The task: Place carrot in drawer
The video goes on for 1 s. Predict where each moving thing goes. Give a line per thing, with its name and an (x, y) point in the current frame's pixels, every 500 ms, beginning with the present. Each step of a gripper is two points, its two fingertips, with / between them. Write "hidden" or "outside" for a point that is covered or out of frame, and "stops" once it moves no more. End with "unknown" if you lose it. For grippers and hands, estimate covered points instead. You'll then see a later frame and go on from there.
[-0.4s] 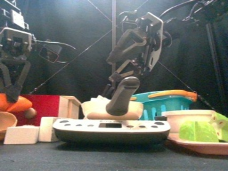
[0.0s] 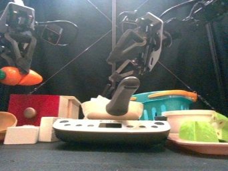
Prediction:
orange toy carrot: (19, 76) (35, 85) (35, 92)
left gripper: (25, 74)/(15, 75) (40, 84)/(31, 85) (40, 91)/(31, 92)

